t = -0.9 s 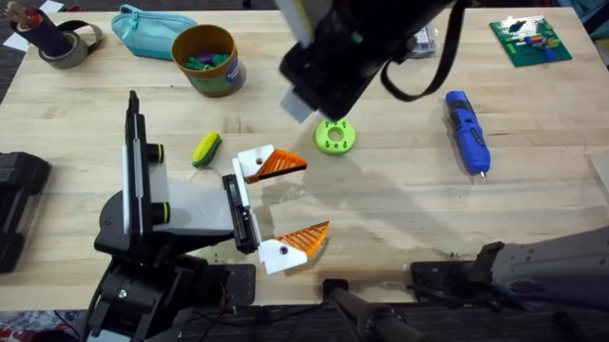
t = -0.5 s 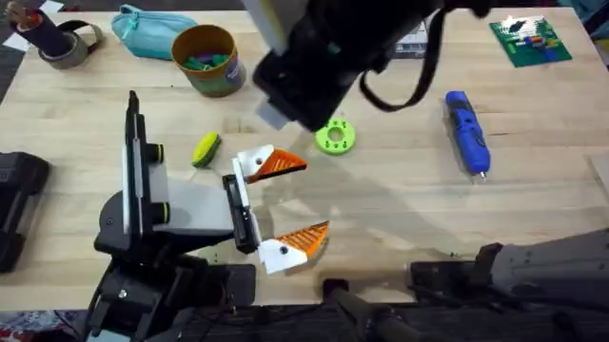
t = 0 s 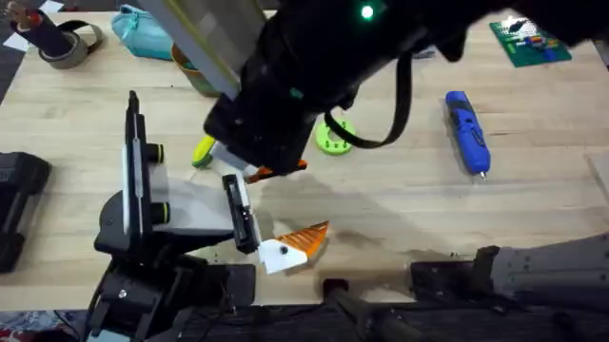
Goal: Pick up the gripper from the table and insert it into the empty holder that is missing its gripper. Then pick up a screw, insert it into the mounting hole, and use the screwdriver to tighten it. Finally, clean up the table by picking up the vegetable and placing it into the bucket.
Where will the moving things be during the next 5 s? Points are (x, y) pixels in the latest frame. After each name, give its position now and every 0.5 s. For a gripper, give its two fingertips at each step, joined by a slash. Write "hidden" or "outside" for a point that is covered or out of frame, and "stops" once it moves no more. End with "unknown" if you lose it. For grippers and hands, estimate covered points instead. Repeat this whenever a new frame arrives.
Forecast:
robot's right gripper: (234, 144)/(234, 144) (244, 154)/(244, 154) (250, 152)/(250, 152) (254, 150)/(254, 150) (256, 155)/(256, 155) (252, 156)/(252, 156) (251, 153)/(251, 153) (251, 156)/(251, 156) stops

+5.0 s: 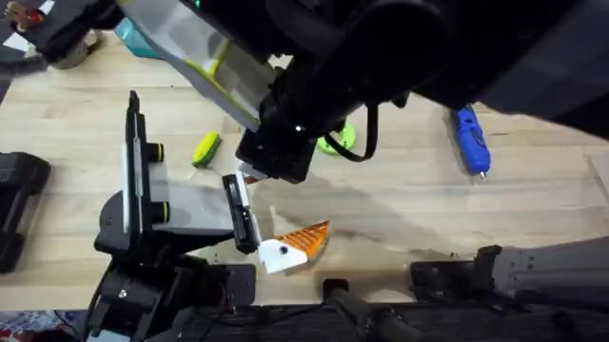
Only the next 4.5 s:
robot's right gripper: (254, 158)/(254, 158) (255, 159)/(255, 159) (254, 159)/(254, 159) (255, 160)/(255, 160) (255, 163)/(255, 163) (258, 165)/(258, 165) (258, 165)/(258, 165) (252, 183)/(265, 153) (252, 188)/(277, 134) (280, 198)/(305, 130)

